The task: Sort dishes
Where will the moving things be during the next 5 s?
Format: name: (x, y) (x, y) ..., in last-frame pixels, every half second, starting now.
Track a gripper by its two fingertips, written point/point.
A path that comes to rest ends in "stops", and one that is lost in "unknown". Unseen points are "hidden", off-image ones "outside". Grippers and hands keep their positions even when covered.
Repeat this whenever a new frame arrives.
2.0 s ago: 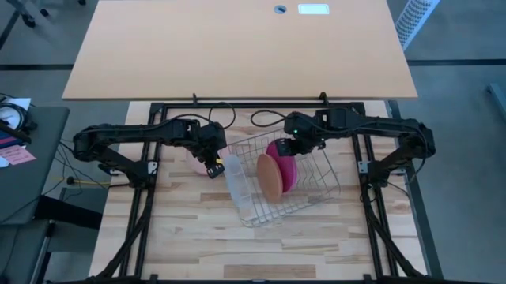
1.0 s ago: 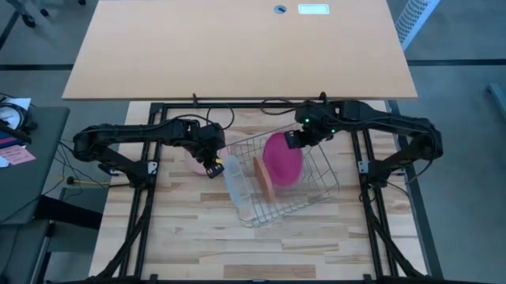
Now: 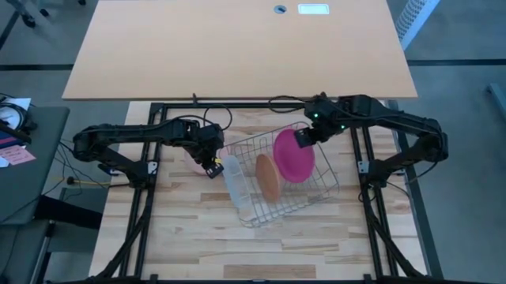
magenta plate: (293, 155) (289, 161) (287, 163) (286, 165) (285, 167) (286, 167) (287, 166) (288, 171) (291, 170) stops
robot's right gripper: (300, 142)/(305, 141) (295, 154)/(300, 152) (294, 153)/(299, 151) (293, 158)/(297, 156) (288, 160)/(294, 157) (291, 164)/(298, 160) (293, 158)/(298, 155) (296, 157)/(299, 156) (298, 155)/(301, 153) (300, 152)/(303, 150) (298, 157)/(301, 155)

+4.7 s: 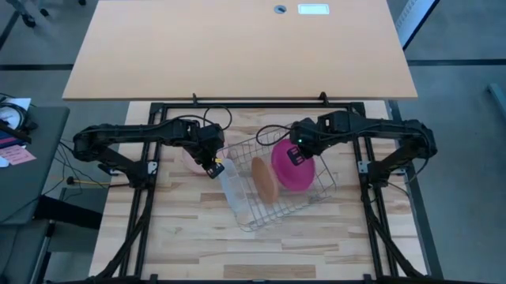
magenta plate: (293, 165) (291, 169) (292, 170) (294, 170) (293, 171) (292, 172) (290, 172) (288, 172) (286, 174) (285, 176) (281, 177)
robot's right gripper: (301, 152)/(304, 150) (298, 159)/(300, 157) (303, 157)/(305, 155) (305, 154)/(307, 154) (303, 160)/(304, 159) (303, 157)/(304, 156) (299, 160)/(301, 159) (292, 161)/(294, 160) (289, 166)/(294, 163) (287, 164)/(298, 157) (281, 151)/(291, 145)

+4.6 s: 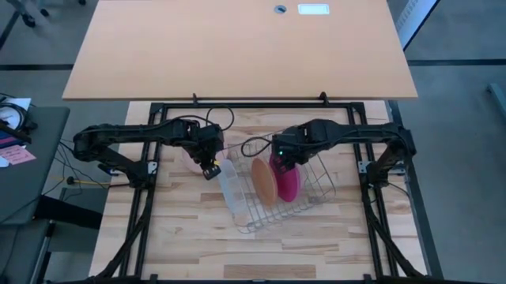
robot's left gripper: (214, 167)/(214, 167) (212, 167)/(212, 167) (213, 167)/(213, 167) (194, 175)/(195, 179) (199, 171)/(198, 177) (198, 173)/(198, 176) (199, 168)/(198, 172) (197, 167)/(196, 172) (198, 174)/(197, 178) (196, 177)/(196, 178) (194, 178)/(194, 178)
robot's right gripper: (287, 161)/(298, 155) (283, 152)/(292, 146) (285, 158)/(290, 154) (302, 145)/(309, 140) (312, 139)/(319, 134) stops

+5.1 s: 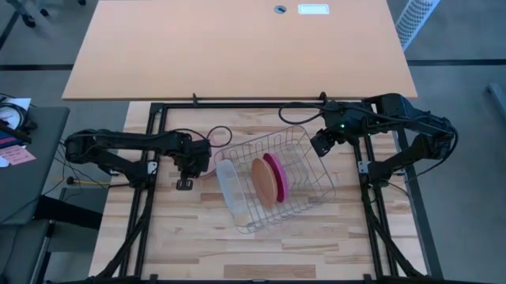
light pink plate: (201, 154) (200, 152) (199, 149) (196, 141) (196, 132) (210, 119) (223, 106) (238, 101) (255, 99) (271, 101) (277, 108)
robot's left gripper: (194, 177)/(194, 177) (188, 174)/(188, 174) (186, 168)/(186, 168) (190, 160)/(190, 160) (195, 152)/(195, 152) (205, 136)/(205, 136) (224, 102)/(224, 102) (232, 91)/(232, 91) (249, 87)/(249, 87) (263, 90)/(263, 90) (265, 93)/(265, 93)
robot's right gripper: (311, 140)/(318, 135) (311, 140)/(318, 134) (311, 140)/(318, 134) (308, 138)/(315, 134) (311, 137)/(318, 133) (304, 132)/(314, 130) (293, 119)/(302, 116) (297, 130)/(306, 117) (302, 135)/(314, 112) (291, 128)/(305, 107) (279, 129)/(293, 107)

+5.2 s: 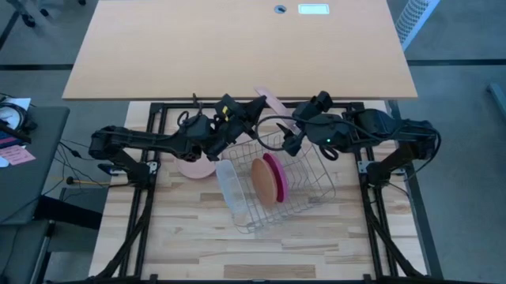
light pink plate: (277, 110) (274, 116) (273, 125) (282, 136) (296, 151) (303, 157) (309, 161) (314, 166) (311, 171) (307, 168) (304, 166)
robot's left gripper: (266, 96)/(266, 96) (267, 98)/(267, 98) (269, 101)/(269, 100) (281, 118)/(278, 114) (280, 127)/(277, 122) (275, 115)/(271, 111) (255, 112)/(254, 110) (227, 101)/(227, 99) (233, 102)/(235, 100) stops
robot's right gripper: (278, 124)/(292, 105) (281, 123)/(289, 112) (285, 123)/(289, 119) (293, 125)/(296, 121) (301, 125)/(302, 123) (313, 127)/(314, 126) (313, 120)/(314, 119) (325, 137)/(325, 136) (312, 145)/(313, 145) (305, 137)/(306, 136) (306, 140)/(306, 139)

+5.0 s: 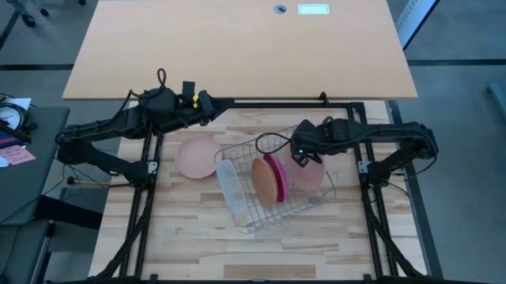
robot's left gripper: (233, 101)/(234, 99) (232, 99)/(234, 97) (232, 99)/(234, 97) (232, 98)/(233, 96) (232, 97)/(233, 95) (232, 97)/(233, 95) (232, 97)/(233, 95) (232, 97)/(233, 96) (213, 153)/(217, 154) (210, 186)/(215, 185) (208, 184)/(213, 183)

